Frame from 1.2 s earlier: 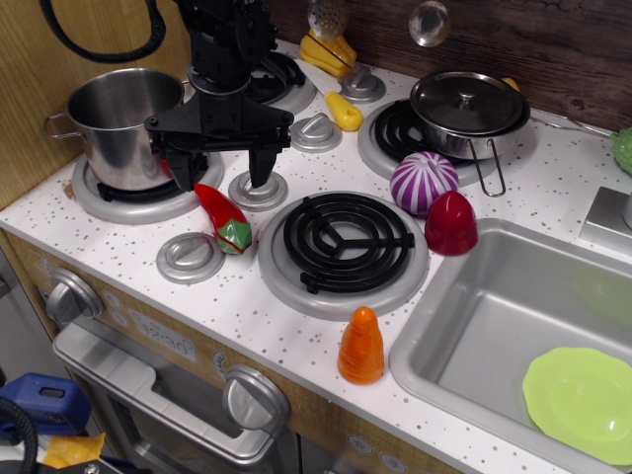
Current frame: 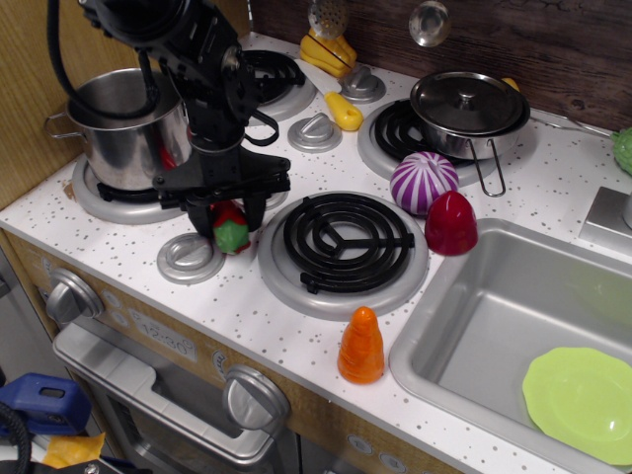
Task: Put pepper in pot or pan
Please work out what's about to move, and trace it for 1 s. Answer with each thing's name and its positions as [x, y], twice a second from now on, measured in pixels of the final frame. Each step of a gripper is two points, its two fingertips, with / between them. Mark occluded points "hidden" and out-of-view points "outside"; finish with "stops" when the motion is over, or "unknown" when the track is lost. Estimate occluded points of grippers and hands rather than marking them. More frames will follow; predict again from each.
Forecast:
red toy chili pepper: [228, 222] [162, 111] [83, 23]
black robot gripper: [205, 235]/[254, 230] [133, 118]/[190, 129] [54, 16]/[110, 42]

